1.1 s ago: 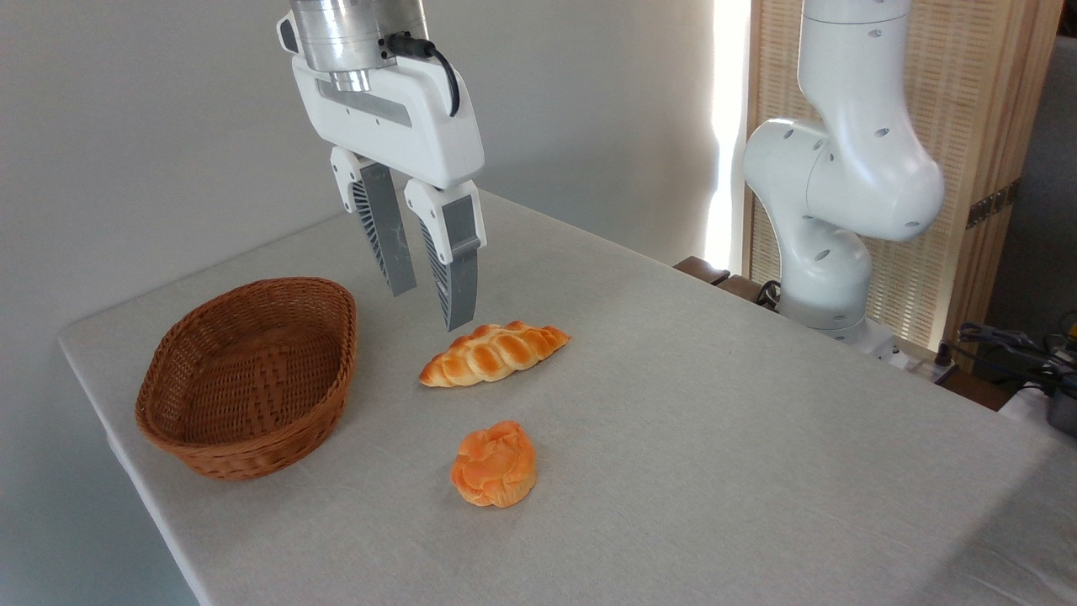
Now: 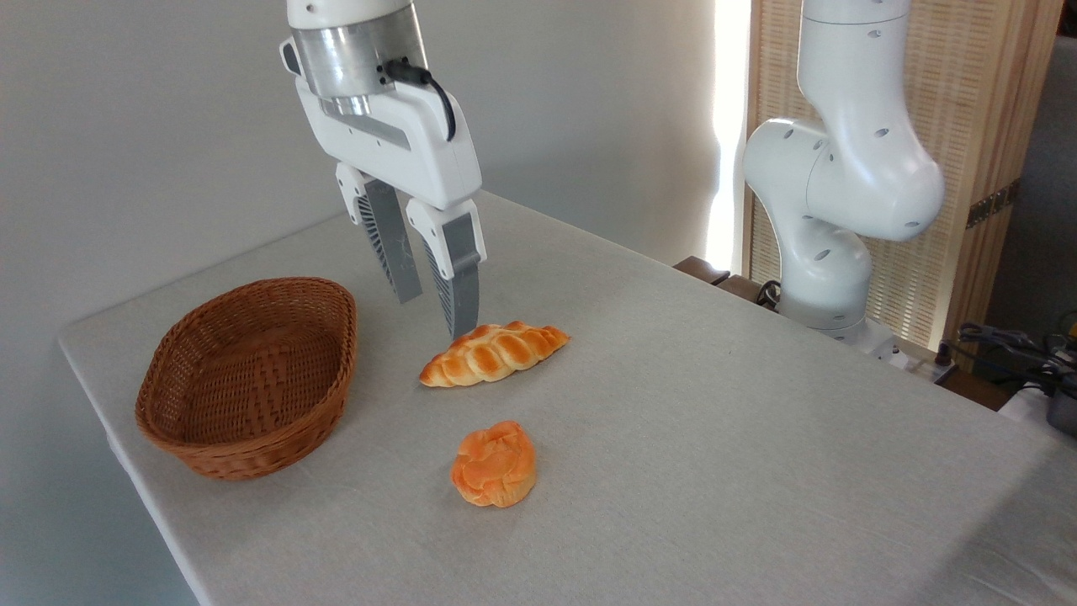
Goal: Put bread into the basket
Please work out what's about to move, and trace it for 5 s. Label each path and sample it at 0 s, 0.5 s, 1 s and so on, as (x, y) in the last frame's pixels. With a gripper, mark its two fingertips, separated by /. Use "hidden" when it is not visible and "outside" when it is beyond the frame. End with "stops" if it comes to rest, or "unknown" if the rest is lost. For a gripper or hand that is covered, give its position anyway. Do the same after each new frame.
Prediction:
long braided bread: (493, 353) (492, 351) (491, 348) (490, 345) (483, 345) (427, 340) (296, 328) (242, 350) (245, 360) stops
robot gripper: (411, 300)/(465, 338) (437, 316)/(480, 352) (463, 333)/(495, 366) (490, 350)/(510, 380) (482, 347)/(497, 370) (426, 340)/(437, 357) (298, 327)/(306, 342) (247, 348)/(251, 367) (249, 347)/(256, 377) (271, 329)/(286, 370) (365, 269)/(406, 311)

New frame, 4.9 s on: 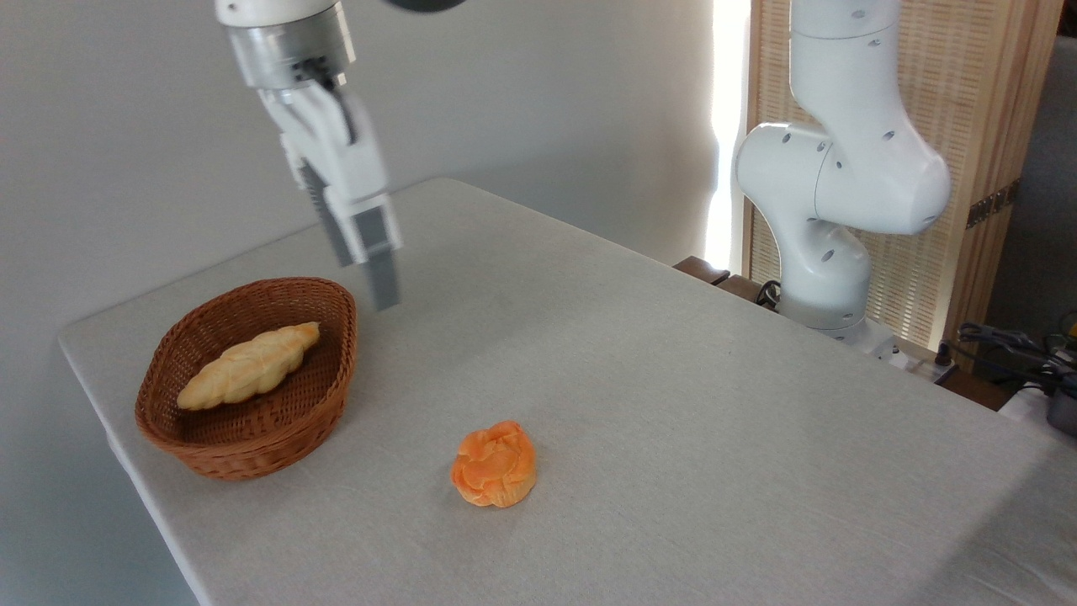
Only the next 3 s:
robot gripper: (350, 264)/(387, 306) (424, 290)/(481, 328) (415, 290)/(473, 330) (414, 292)/(473, 332) (413, 296)/(471, 336) stops

